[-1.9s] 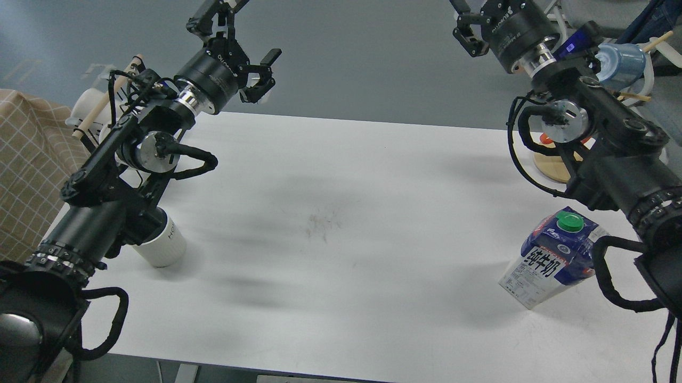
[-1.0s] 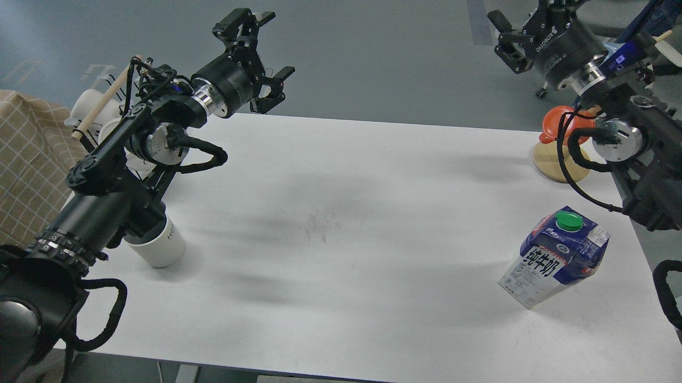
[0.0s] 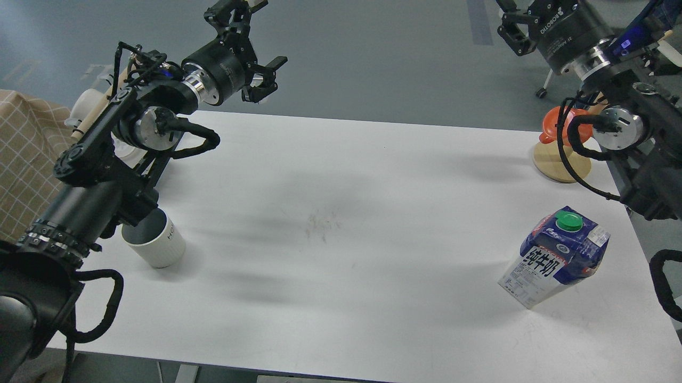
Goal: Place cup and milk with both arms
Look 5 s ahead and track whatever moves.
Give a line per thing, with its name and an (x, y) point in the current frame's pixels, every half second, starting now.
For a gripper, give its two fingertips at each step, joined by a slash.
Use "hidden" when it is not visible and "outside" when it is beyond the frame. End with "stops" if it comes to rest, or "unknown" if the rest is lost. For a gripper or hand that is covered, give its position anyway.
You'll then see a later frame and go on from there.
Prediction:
robot's left gripper: (262, 3)/(280, 56) (250, 1)/(270, 53) outside/(266, 32) (254, 11)/(251, 57) (152, 89)/(120, 107) (132, 199)/(89, 191) (138, 208)/(96, 205) (150, 217)/(110, 215) (149, 221)/(110, 218) (149, 224)/(121, 222) (133, 228)/(133, 228)
robot's right gripper: outside outside outside outside outside outside/(467, 3) outside/(465, 9) outside/(468, 13) outside/(469, 19) stops

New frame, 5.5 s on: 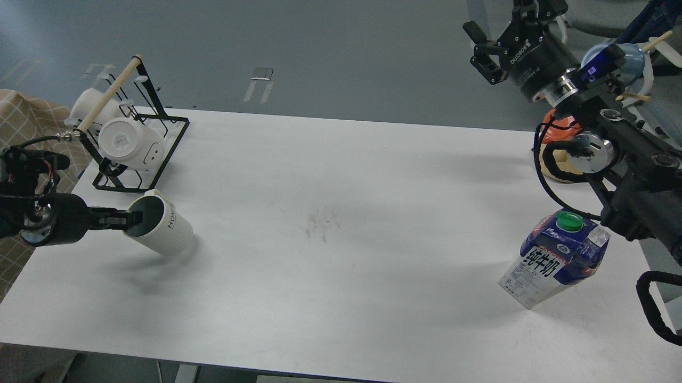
white mug with dark interior: (160, 223) (237, 200) (326, 176) (338, 206) (339, 221) (332, 225) stops
robot's left gripper: (136, 218)/(136, 218) (212, 193)/(212, 193) (299, 162)/(299, 162) (324, 201)/(324, 201) (326, 211)/(326, 211) (318, 211)/(310, 207) (331, 216)/(297, 197) (322, 119)/(283, 116) (307, 16)/(284, 54) outside/(267, 3) outside/(260, 30)
robot's right gripper: outside/(467, 24) outside outside outside outside outside outside outside outside (655, 86)/outside (646, 263)/outside

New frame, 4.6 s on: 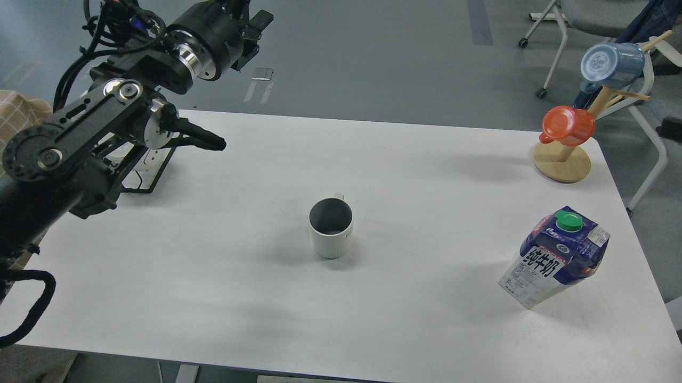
blue and white milk carton: (554, 259) (554, 259) (554, 259) (554, 259) (554, 259) (553, 256) (541, 217) (492, 190) (445, 186) (405, 193) (393, 197)
robot's left gripper: outside/(264, 13) outside/(267, 36) (272, 2)/(276, 53) (272, 3)/(276, 54) (269, 10)/(273, 60) (271, 12)/(275, 62) (275, 16)/(279, 65) (276, 15)/(279, 65) (288, 18)/(292, 68) stops
robot's right gripper: (662, 140)/outside (647, 274)/outside (611, 273)/(646, 238) (582, 290)/(611, 255) (556, 283)/(582, 249) (554, 264)/(554, 264) (551, 237)/(551, 237) (499, 194)/(499, 194) (447, 196)/(447, 196) (410, 195)/(410, 195) (400, 203)/(400, 203)

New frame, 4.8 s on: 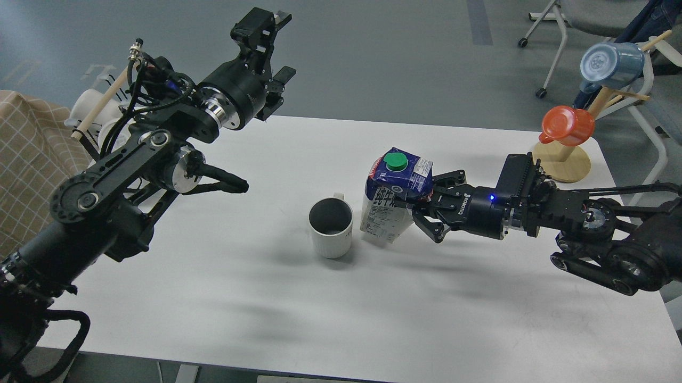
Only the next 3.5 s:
robot's left gripper: (284, 16)/(288, 66) (282, 16)/(286, 66) (281, 16)/(285, 66) (281, 16)/(285, 66) (282, 18)/(287, 68) (283, 17)/(288, 67) outside/(259, 48) outside/(244, 44)
robot's right gripper: (402, 200)/(402, 200) (397, 202)/(397, 202) (391, 212)/(402, 193) (390, 220)/(409, 187) (415, 224)/(435, 191) (495, 205)/(519, 169) outside outside

